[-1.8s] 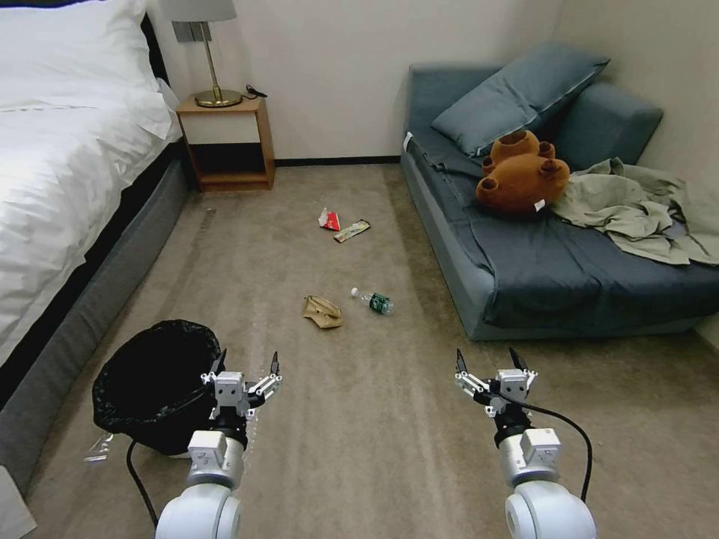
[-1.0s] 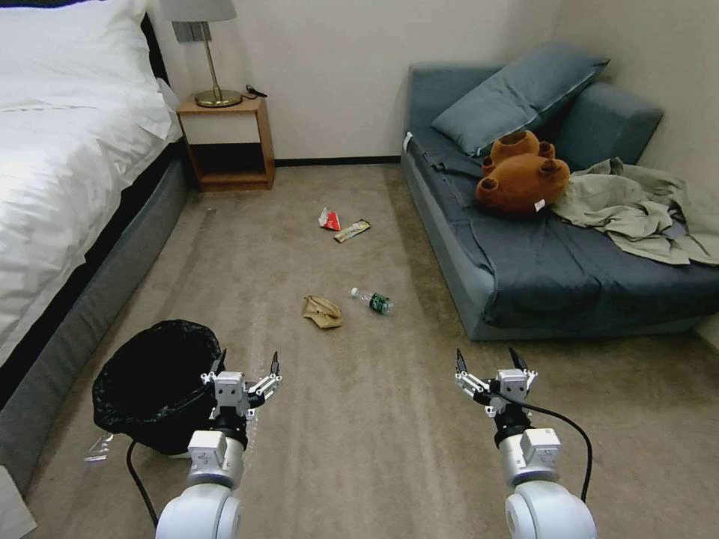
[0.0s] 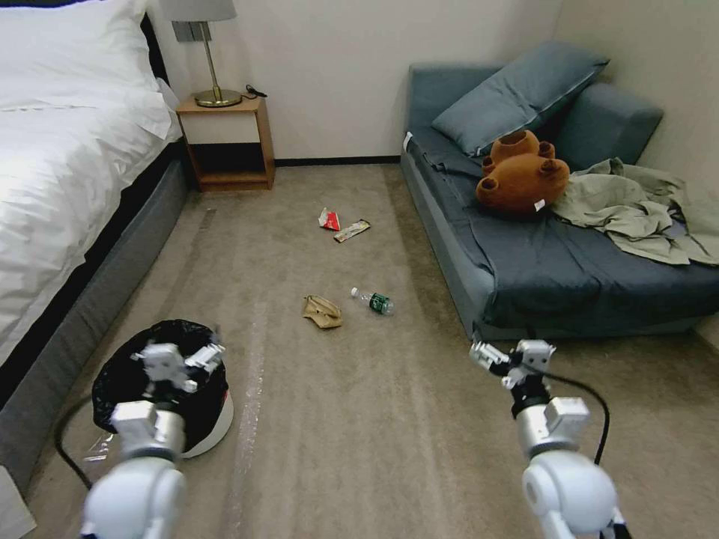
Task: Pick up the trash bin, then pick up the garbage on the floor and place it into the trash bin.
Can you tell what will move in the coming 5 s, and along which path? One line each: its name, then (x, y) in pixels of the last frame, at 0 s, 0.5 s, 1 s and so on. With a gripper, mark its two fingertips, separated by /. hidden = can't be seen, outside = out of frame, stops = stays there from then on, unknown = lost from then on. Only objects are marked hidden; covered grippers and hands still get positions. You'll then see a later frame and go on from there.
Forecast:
robot's left gripper: (149, 330)/(206, 324) (42, 277)/(113, 263) outside/(36, 194) outside/(42, 267) outside/(53, 273) (21, 342)/(85, 327) (32, 372)/(93, 359) (50, 367)/(108, 355) (87, 366)/(138, 356) (95, 375)/(145, 365) (102, 384)/(145, 375)
robot's right gripper: (529, 320)/(477, 318) (546, 276)/(494, 271) (550, 249)/(498, 243) (549, 271)/(494, 274) (547, 277)/(492, 280) (539, 287)/(485, 290) (536, 292)/(483, 295) (533, 295)/(480, 298) (532, 304)/(480, 307) stops

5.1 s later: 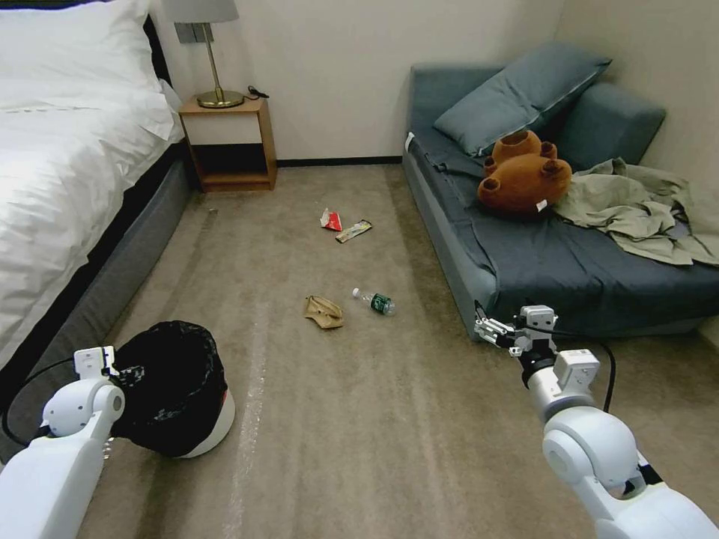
white trash bin with black liner: (165, 389) (167, 384) (176, 381) (159, 351) (142, 322) (136, 311) (139, 313) (142, 314) (137, 317) (136, 319) (133, 321)
clear plastic bottle with green label: (374, 301) (374, 301) (380, 302) (377, 302) (375, 301) (374, 301) (374, 301) (374, 301) (375, 311) (376, 322) (378, 340)
crumpled brown paper bag: (322, 312) (322, 312) (328, 312) (326, 312) (323, 312) (322, 312) (322, 312) (322, 312) (322, 322) (321, 335) (320, 353)
robot's left gripper: (100, 385)/(139, 377) (113, 381)/(126, 378) (125, 373)/(137, 370) (111, 330)/(114, 329) (77, 294)/(81, 293) (73, 280)/(77, 280) (80, 279)/(83, 279) (82, 284)/(86, 284) (77, 288)/(81, 288) (74, 290)/(78, 289) (73, 293)/(76, 293)
robot's right gripper: (528, 300)/(476, 303) (527, 296)/(474, 298) (538, 302)/(484, 303) (519, 315)/(469, 318) (513, 308)/(463, 313) (485, 317)/(439, 326) (486, 307)/(440, 317) (485, 311)/(438, 322) (481, 314)/(435, 325) (479, 317)/(434, 328) (474, 321)/(429, 333)

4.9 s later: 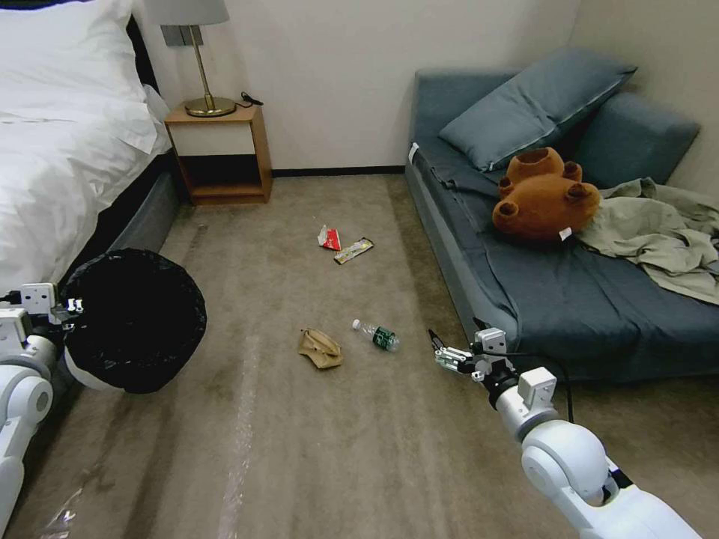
white trash bin with black liner: (134, 321) (131, 321) (132, 321) (133, 322) (133, 324) (136, 327) (147, 335) (152, 341) (156, 345) stops
clear plastic bottle with green label: (377, 336) (380, 356) (382, 385) (384, 413) (385, 438) (386, 458) (386, 458) (386, 458) (387, 454) (388, 447) (384, 444)
crumpled brown paper bag: (320, 349) (318, 371) (316, 402) (313, 431) (310, 458) (307, 479) stops
robot's left gripper: (73, 292)/(77, 292) (71, 292)/(75, 292) (70, 289)/(74, 289) (71, 293)/(75, 293) (71, 299)/(75, 299) (74, 301)/(77, 301) (85, 309)/(88, 309) (95, 316)/(98, 315) (100, 321)/(103, 321) stops
robot's right gripper: (475, 320)/(430, 333) (471, 322)/(427, 334) (469, 323)/(425, 335) (467, 327)/(424, 340) (463, 330)/(421, 343) (445, 322)/(405, 341) (412, 347)/(379, 374) (399, 411)/(377, 448) (400, 421)/(381, 458) (401, 433)/(382, 469) (392, 440)/(381, 460)

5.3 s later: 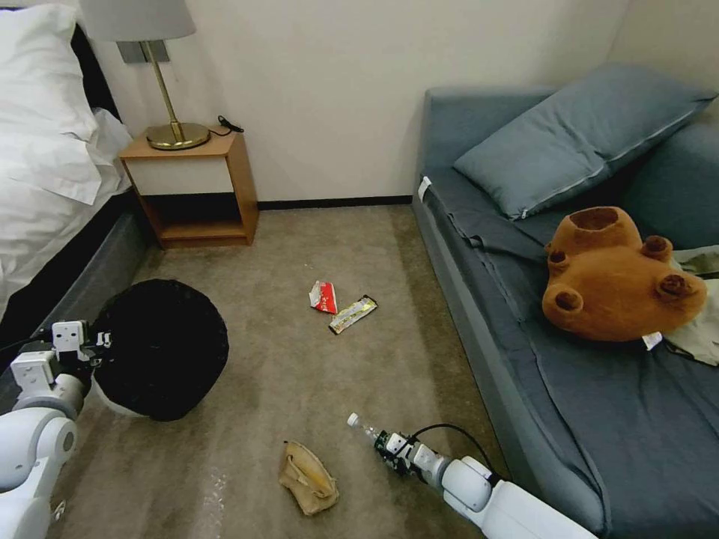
white trash bin with black liner: (160, 350) (166, 348) (183, 339) (212, 326) (215, 319) (205, 319) (193, 321) (166, 329) (144, 331) (130, 340) (133, 340)
clear plastic bottle with green label: (381, 442) (386, 402) (362, 319) (265, 265) (197, 282) (190, 300) (200, 340) (176, 353) (160, 357) (148, 365) (150, 365)
robot's left gripper: (104, 324)/(108, 324) (111, 323)/(115, 323) (129, 313)/(132, 313) (156, 300)/(159, 300) (167, 291)/(170, 291) (157, 293)/(160, 293) (143, 295)/(146, 295) (113, 305)/(116, 305) (87, 309)/(90, 309) (72, 319)/(75, 318) (82, 315)/(85, 315)
robot's right gripper: (391, 440)/(384, 453) (394, 399)/(389, 407) (374, 327)/(369, 335) (314, 267)/(309, 276) (209, 292)/(204, 303) (210, 291)/(197, 314) (225, 281)/(202, 323) (256, 295)/(235, 337) (280, 350)/(264, 392) (301, 390)/(292, 435) (334, 419)/(330, 465)

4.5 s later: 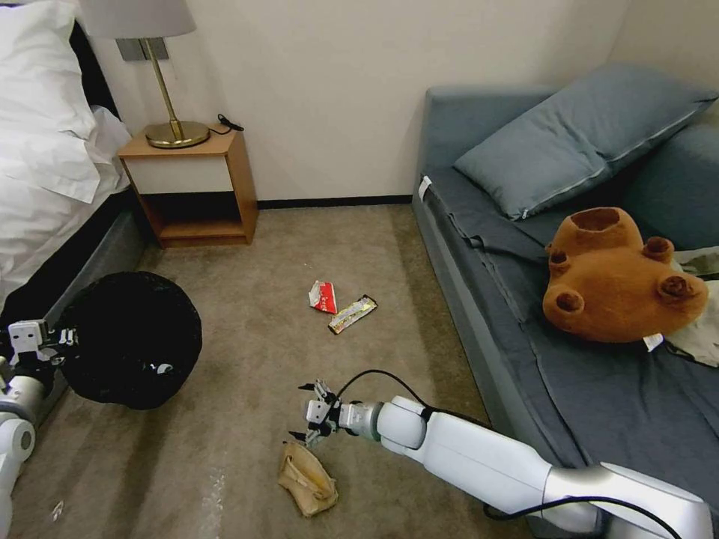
white trash bin with black liner: (130, 340) (133, 340) (135, 339) (137, 339) (140, 339) (144, 342) (146, 341) (140, 342) (139, 344) (140, 349) (152, 348)
clear plastic bottle with green label: (148, 365) (150, 365) (151, 364) (153, 364) (156, 365) (158, 368) (160, 367) (155, 368) (154, 370) (155, 374) (166, 373)
crumpled brown paper bag: (307, 479) (307, 479) (307, 479) (307, 479) (308, 479) (310, 481) (310, 481) (310, 477) (314, 464) (320, 437) (328, 374)
robot's left gripper: (72, 319)/(75, 318) (82, 315)/(85, 315) (92, 314)/(95, 314) (80, 315)/(83, 315) (81, 315)/(85, 314) (85, 319)/(89, 319) (88, 317)/(92, 317) (82, 320)/(86, 319) (78, 321)/(82, 321) (83, 325)/(86, 325) (90, 328)/(94, 328)
robot's right gripper: (301, 390)/(292, 435) (334, 419)/(330, 465) (323, 434)/(319, 483) (306, 443)/(301, 493) (302, 447)/(299, 496) (310, 452)/(309, 497) (311, 471)/(310, 490) (313, 481)/(313, 481) (318, 467)/(318, 468) (324, 436)/(324, 437) (342, 386)/(342, 387)

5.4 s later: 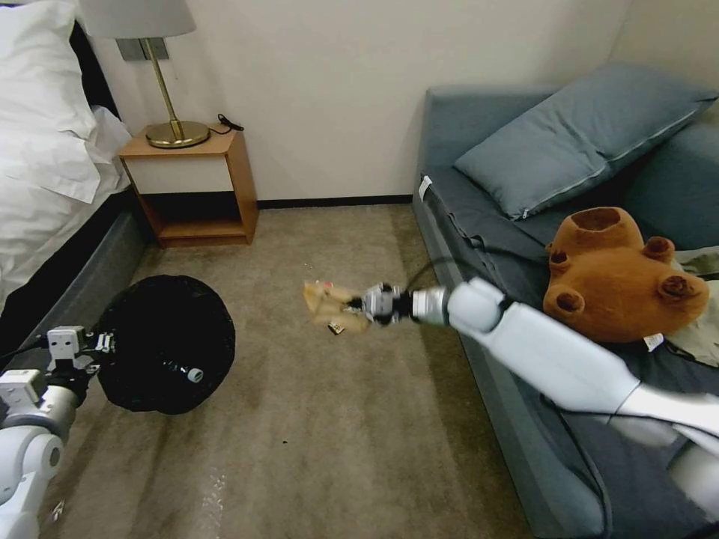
white trash bin with black liner: (165, 344) (181, 329) (197, 314) (202, 307) (191, 307) (187, 310) (192, 315) (191, 320) (162, 309) (130, 287) (126, 283)
clear plastic bottle with green label: (179, 369) (194, 355) (210, 340) (215, 332) (205, 332) (203, 335) (208, 340) (207, 344) (183, 334) (159, 311) (155, 308)
crumpled brown paper bag: (335, 307) (279, 295) (224, 284) (189, 284) (184, 305) (184, 314) (190, 320) (195, 337) (171, 330) (145, 308) (140, 304)
robot's left gripper: (112, 320)/(115, 320) (146, 295)/(150, 295) (161, 284)/(164, 284) (147, 284)/(150, 284) (134, 287)/(137, 287) (130, 290)/(133, 290) (141, 294)/(144, 294) (140, 301)/(143, 301) (107, 297)/(110, 297) (61, 273)/(64, 272) (58, 270)/(61, 269)
robot's right gripper: (345, 303)/(345, 303) (265, 250)/(265, 251) (196, 262)/(196, 262) (211, 279)/(210, 281) (203, 273)/(199, 303) (198, 263)/(183, 313) (197, 255)/(206, 304) (190, 250)/(214, 294) (194, 179)/(167, 225) (319, 233)/(276, 248) (345, 250)/(303, 260)

